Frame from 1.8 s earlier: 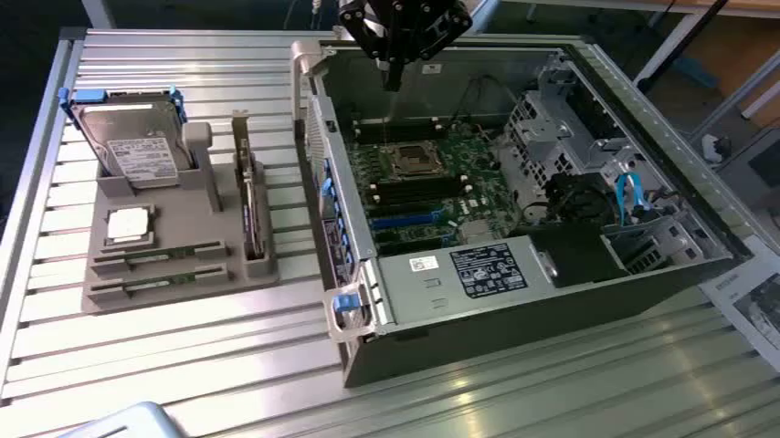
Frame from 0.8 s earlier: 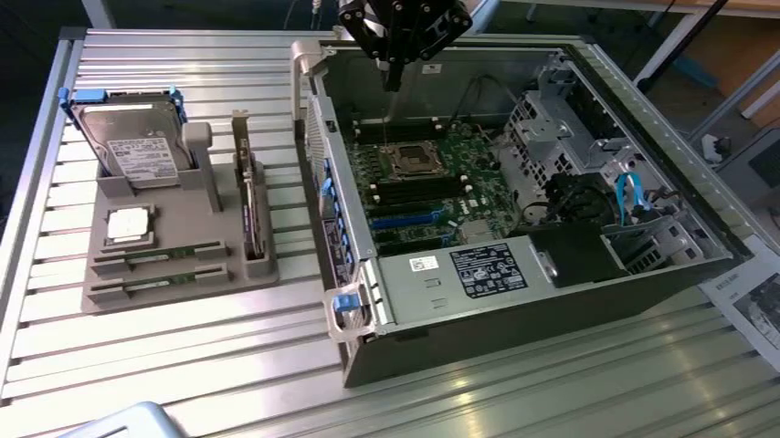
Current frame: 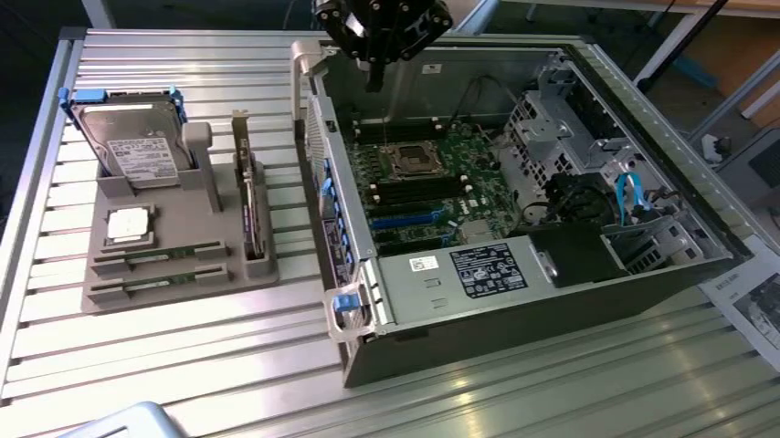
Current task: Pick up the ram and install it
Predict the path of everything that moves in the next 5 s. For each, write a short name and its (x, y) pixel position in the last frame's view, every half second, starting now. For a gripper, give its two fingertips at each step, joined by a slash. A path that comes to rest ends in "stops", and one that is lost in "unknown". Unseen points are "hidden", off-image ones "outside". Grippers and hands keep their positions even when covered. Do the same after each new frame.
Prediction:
gripper: (352, 132)/(352, 132) (325, 131)/(325, 131) (300, 130)/(300, 130) (278, 129)/(278, 129) (250, 127)/(250, 127) (229, 126)/(229, 126) (211, 125)/(211, 125) (187, 124)/(187, 124) (167, 123)/(167, 123) (148, 122)/(148, 122) (144, 122)/(144, 122)

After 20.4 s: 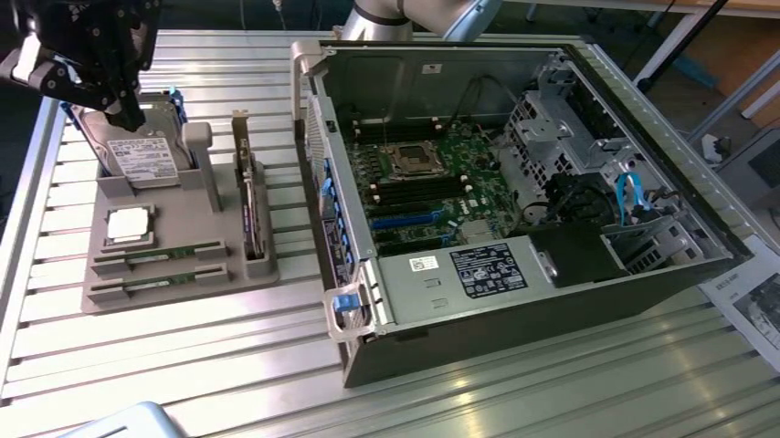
gripper: (119, 140)/(119, 140) (118, 140)/(118, 140) (117, 141)/(117, 141) (116, 141)/(116, 141) (116, 141)/(116, 141) (116, 142)/(116, 142) (115, 142)/(115, 142) (112, 146)/(111, 146) (107, 151)/(107, 151) (106, 152)/(106, 152) (109, 159)/(109, 159)

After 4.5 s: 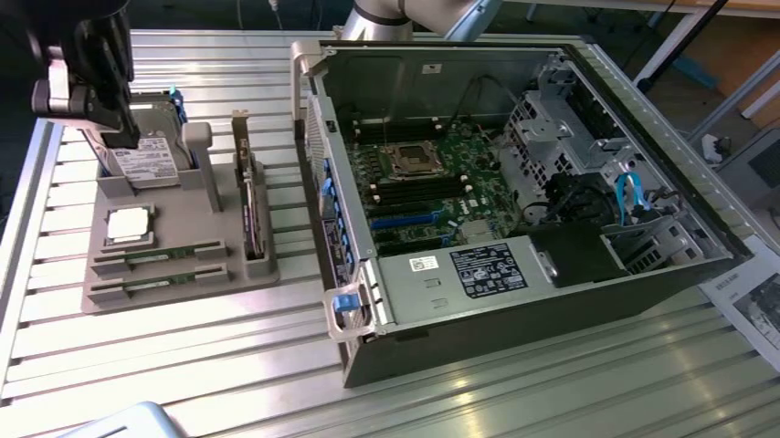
gripper: (106, 152)/(106, 152) (109, 159)/(109, 159) (112, 169)/(112, 169) (115, 179)/(115, 179) (118, 192)/(118, 192) (120, 204)/(120, 204) (121, 214)/(121, 214) (121, 214)/(121, 214) (123, 212)/(119, 217) stops

